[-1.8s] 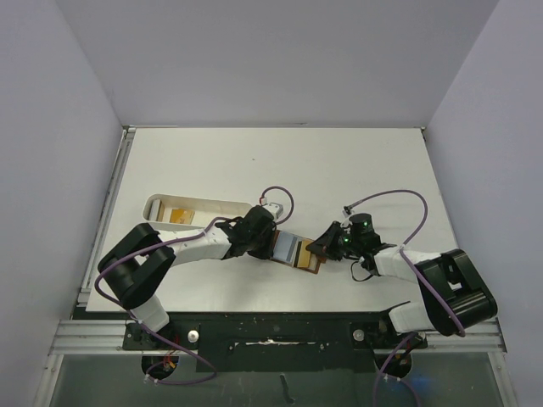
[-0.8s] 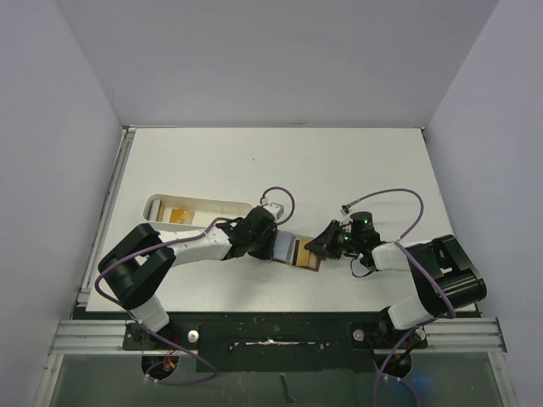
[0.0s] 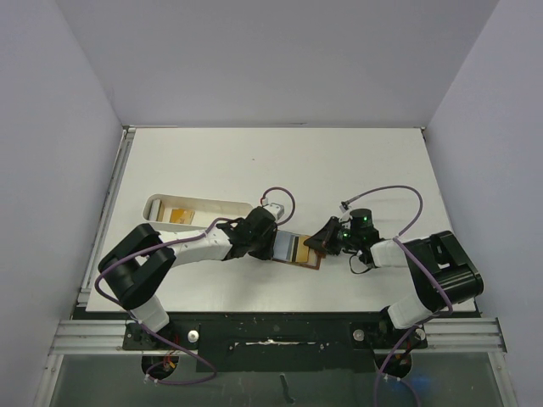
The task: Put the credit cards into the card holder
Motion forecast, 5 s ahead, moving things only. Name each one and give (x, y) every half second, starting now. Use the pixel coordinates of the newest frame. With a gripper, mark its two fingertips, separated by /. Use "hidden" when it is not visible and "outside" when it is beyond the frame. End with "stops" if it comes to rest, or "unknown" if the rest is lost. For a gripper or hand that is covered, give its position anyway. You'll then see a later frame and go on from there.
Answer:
gold card with black stripe: (306, 250) (306, 249) (305, 247) (306, 245) (305, 246) (301, 246) (296, 246) (292, 243) stops
robot's left gripper: (272, 255)/(272, 255) (273, 255)/(273, 255) (273, 255)/(273, 255) (275, 256)/(275, 256) (271, 254)/(273, 254) (272, 253)/(273, 254) (272, 254)/(273, 254) (272, 253)/(273, 254) (269, 247)/(274, 248) (253, 226)/(277, 230) (243, 230)/(263, 227)
robot's right gripper: (305, 243)/(305, 243) (304, 242)/(304, 242) (302, 240)/(302, 240) (302, 232)/(310, 236) (298, 234)/(308, 239) (290, 233)/(299, 238) (285, 236)/(292, 241) (285, 238)/(290, 242) (297, 236)/(307, 240) (315, 236)/(328, 238) (311, 235)/(323, 235)

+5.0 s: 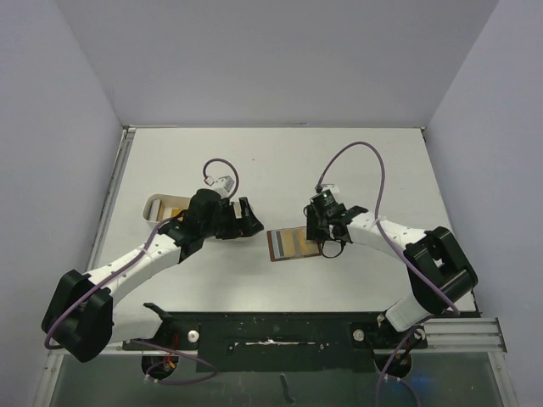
robot's left gripper: (242, 228)/(262, 226) (257, 237)/(272, 234) (260, 246)/(275, 243) (259, 245)/(274, 241) (261, 248)/(275, 245) (261, 250)/(276, 247) (271, 246)/(284, 241) (288, 241)/(299, 237) (300, 241)/(310, 238) (282, 233)/(301, 233) (256, 243)/(276, 240)
robot's right gripper: (311, 235)/(323, 235) (319, 235)/(323, 235) (322, 242)/(327, 242) (325, 239)/(330, 240) (328, 243)/(329, 243) (327, 246)/(327, 246) stops

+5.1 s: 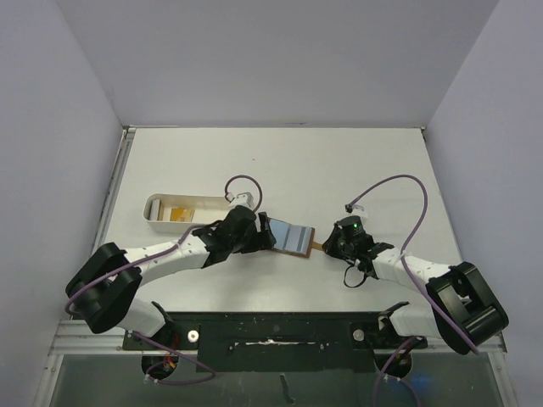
brown leather card holder: (288, 237) (288, 237) (292, 237) (297, 235) (300, 233) (301, 232) (299, 232) (299, 233) (300, 236) stops
robot's left gripper: (254, 244)/(274, 241) (255, 249)/(274, 245) (264, 242)/(281, 238) (293, 237)/(304, 235) (295, 238)/(299, 238) (295, 242)/(299, 243) (289, 228)/(293, 228) (292, 228)/(296, 228) (293, 235)/(297, 235) (290, 236)/(294, 235) (293, 220)/(298, 220)
robot's right gripper: (324, 246)/(324, 246) (324, 246)/(324, 246) (324, 246)/(324, 246) (322, 243)/(322, 243) (321, 240)/(322, 240) (320, 235)/(320, 235) (320, 239)/(320, 239) (319, 235)/(320, 235) (313, 235)/(316, 236) (310, 232)/(310, 232) (311, 233)/(312, 233)

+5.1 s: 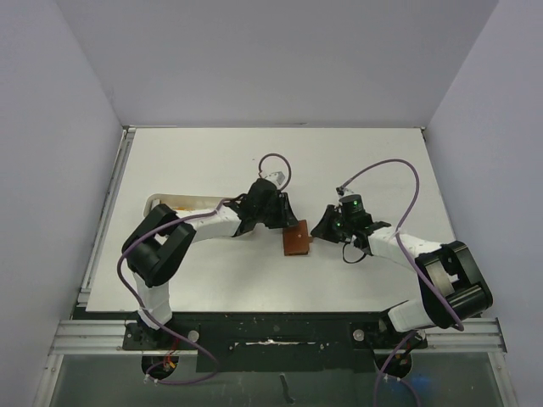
robot's right gripper: (312, 233)/(312, 233) (308, 230)/(308, 231) (301, 232)/(305, 234) (305, 231)/(309, 233) (304, 233)/(308, 235) (302, 234)/(304, 235) (307, 235)/(312, 237) (305, 235)/(310, 237) (305, 234)/(310, 235) (307, 231)/(311, 232) (302, 233)/(305, 234)

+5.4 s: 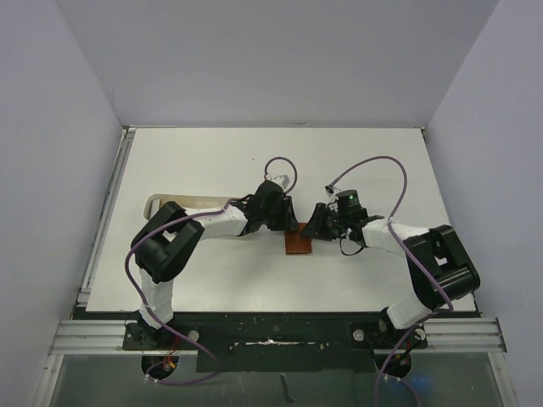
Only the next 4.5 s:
brown leather card holder: (299, 238) (297, 238) (297, 238) (296, 239) (294, 241) hidden (298, 248) (299, 252) stops
robot's left gripper: (293, 227)/(298, 227) (293, 226)/(298, 226) (294, 226)/(298, 226) (294, 226)/(298, 226) (296, 227)/(300, 227) (298, 229)/(302, 228) (299, 229)/(303, 229) (284, 215)/(290, 215) (256, 181)/(275, 182) (231, 219)/(249, 221)
robot's right gripper: (300, 234)/(303, 235) (301, 235)/(302, 235) (301, 235)/(301, 235) (301, 234)/(301, 234) (300, 238)/(300, 238) (300, 241)/(300, 241) (300, 243)/(300, 243) (306, 247)/(312, 246) (302, 223)/(331, 226) (322, 228)/(349, 237)

